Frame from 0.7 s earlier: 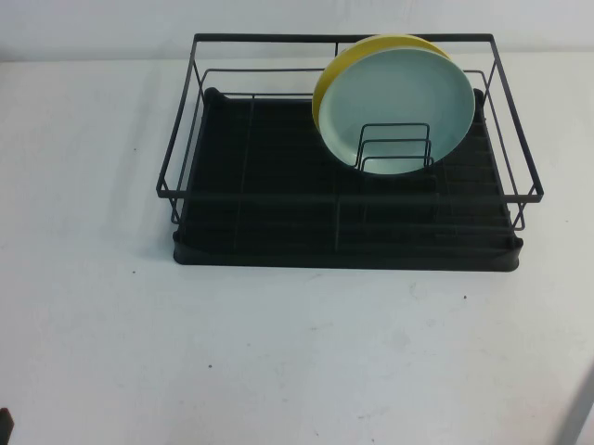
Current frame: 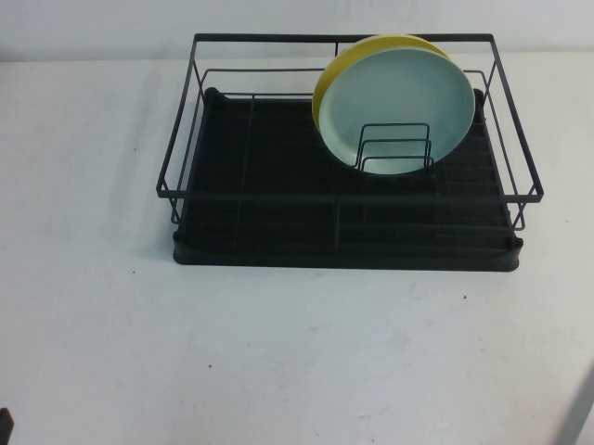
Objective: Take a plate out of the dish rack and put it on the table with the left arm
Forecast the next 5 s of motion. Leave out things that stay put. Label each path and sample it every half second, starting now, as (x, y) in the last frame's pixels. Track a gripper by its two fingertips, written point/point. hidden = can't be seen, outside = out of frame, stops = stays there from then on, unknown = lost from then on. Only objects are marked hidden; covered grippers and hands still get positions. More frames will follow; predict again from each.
light blue plate: (396, 111) (396, 111) (396, 111) (396, 111) (396, 111) (396, 111) (396, 111) (396, 111) (398, 105) (388, 63) (359, 115)
robot's left gripper: (1, 425)/(1, 425) (1, 425)/(1, 425) (1, 424)/(1, 424) outside outside (143, 29)/(143, 29) (319, 46)/(331, 67) (368, 54)/(386, 90) (377, 68)/(383, 80) outside (292, 14)/(298, 17)

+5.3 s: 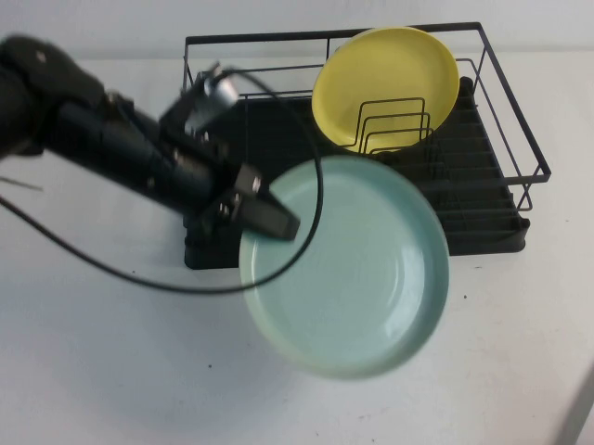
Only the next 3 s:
light blue plate: (344, 267) (312, 339) (316, 342) stops
robot's left gripper: (290, 220)/(294, 220) (254, 288)/(274, 294) (232, 254)/(240, 259) (170, 261)/(170, 261) (82, 296)/(82, 296) outside outside

